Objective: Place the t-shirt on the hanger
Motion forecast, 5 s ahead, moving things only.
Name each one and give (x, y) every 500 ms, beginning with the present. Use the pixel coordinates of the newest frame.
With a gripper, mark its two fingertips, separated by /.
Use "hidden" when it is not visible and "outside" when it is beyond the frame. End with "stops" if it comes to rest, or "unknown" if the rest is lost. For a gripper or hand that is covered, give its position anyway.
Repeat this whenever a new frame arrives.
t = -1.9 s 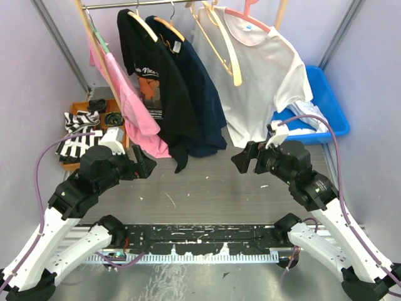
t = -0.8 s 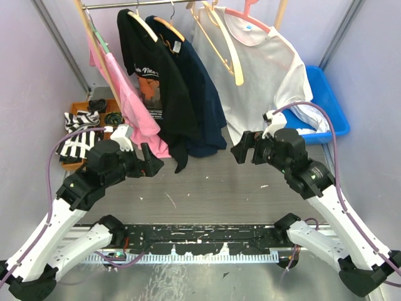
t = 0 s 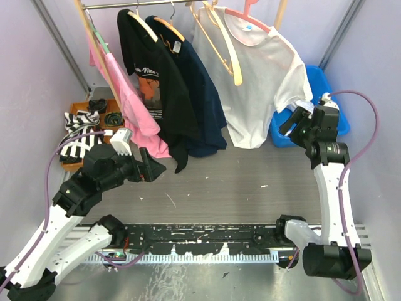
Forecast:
white t-shirt: (305, 118) (305, 118) (305, 118) (302, 117) (301, 115) (301, 112) (311, 99) (322, 85) (308, 93) (294, 101) (279, 110)
robot's left gripper: (147, 165)/(165, 167) (152, 168)/(169, 169) (153, 168)/(169, 170) (152, 168)/(168, 169) (148, 166)/(166, 167) (143, 167)/(160, 168) (135, 169)/(153, 170) (130, 170)/(148, 172) (131, 163)/(147, 169) (149, 157)/(162, 164) (161, 151)/(174, 156)
robot's right gripper: (281, 128)/(297, 138) (298, 122)/(309, 135) (294, 102)/(304, 116) (276, 93)/(286, 106) (280, 101)/(281, 102) (301, 93)/(301, 94) (331, 57)/(331, 58) (363, 28)/(364, 29) (352, 42)/(353, 42) (297, 83)/(298, 83) (245, 100)/(245, 100)

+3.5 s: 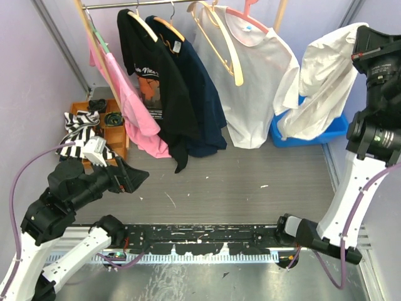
white t-shirt: (323, 85) (308, 93) (294, 101) (279, 110) (265, 118) (251, 126) (236, 134) (222, 143) (208, 151) (193, 159) (179, 168)
robot's left gripper: (130, 170)/(148, 172) (131, 163)/(147, 170) (148, 157)/(162, 164) (160, 151)/(174, 156) (177, 148)/(190, 155) (169, 138)/(185, 148) (175, 131)/(191, 143) (187, 135)/(187, 135) (162, 124)/(162, 124) (159, 121)/(159, 121) (167, 121)/(167, 121)
robot's right gripper: (363, 28)/(363, 29) (353, 41)/(354, 42) (299, 82)/(299, 82) (246, 100)/(246, 100) (228, 101)/(228, 101) (203, 107)/(203, 108) (204, 106)/(204, 106) (203, 106)/(203, 107) (201, 105)/(201, 105) (205, 123)/(211, 123) (216, 159)/(223, 157)

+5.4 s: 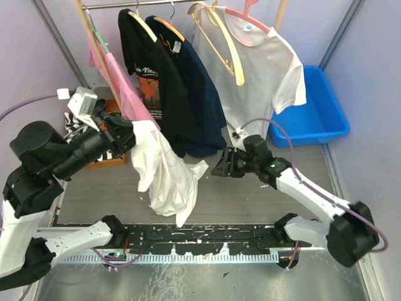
white t-shirt: (168, 174) (169, 174) (171, 175) (172, 175) (173, 175) (174, 176) (176, 176) (177, 177) (178, 177) stops
robot's left gripper: (151, 125)/(151, 125) (147, 129)/(147, 129) (145, 131)/(145, 131) (141, 131)/(141, 131) (139, 128)/(139, 128) (130, 124)/(130, 124) (126, 121)/(126, 121) (154, 96)/(154, 96) (133, 96)/(133, 96) (154, 149)/(154, 149) (162, 142)/(162, 142)
robot's right gripper: (212, 173)/(221, 174) (192, 179)/(201, 179) (187, 192)/(192, 191) (194, 178)/(194, 178) (210, 159)/(210, 159) (258, 123)/(258, 123) (280, 110)/(281, 110) (259, 102)/(259, 101) (276, 102)/(276, 102) (245, 165)/(246, 165) (240, 159)/(240, 159)

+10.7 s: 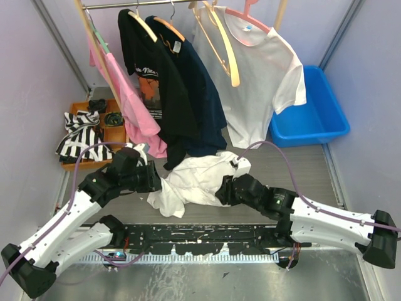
robot's left gripper: (158, 186)/(164, 186) (153, 171)/(164, 170) (178, 174)/(188, 175) (184, 185)/(192, 186) (188, 192)/(188, 192) (184, 192)/(184, 192) (179, 213)/(179, 213) (175, 215)/(183, 216) (175, 205)/(185, 207) (178, 208)/(178, 208) (173, 206)/(184, 209)
robot's right gripper: (216, 195)/(224, 193) (219, 197)/(227, 195) (226, 201)/(227, 201) (227, 195)/(228, 195) (228, 199)/(229, 199) (227, 204)/(228, 204) (222, 206)/(229, 205) (218, 212)/(225, 210) (215, 209)/(224, 206) (214, 209)/(224, 206) (213, 205)/(223, 202)

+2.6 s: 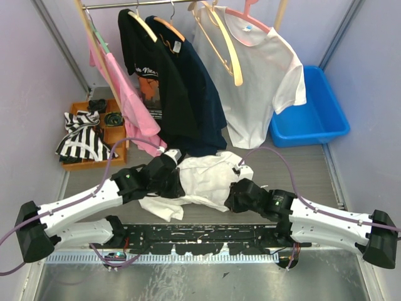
robot's left gripper: (183, 193)/(183, 193) (178, 215)/(179, 215) (175, 213)/(184, 214) (175, 205)/(185, 208) (178, 207)/(178, 207) (173, 207)/(184, 210) (176, 209)/(177, 209) (173, 198)/(173, 198) (170, 198)/(170, 198) (167, 197)/(167, 197) (166, 191)/(168, 191)
robot's right gripper: (226, 204)/(227, 204) (222, 207)/(229, 205) (217, 213)/(225, 210) (215, 209)/(224, 206) (214, 208)/(224, 206) (213, 205)/(223, 202) (215, 204)/(224, 201) (203, 202)/(212, 197) (187, 200)/(193, 193) (184, 201)/(186, 198) (190, 182)/(190, 182)

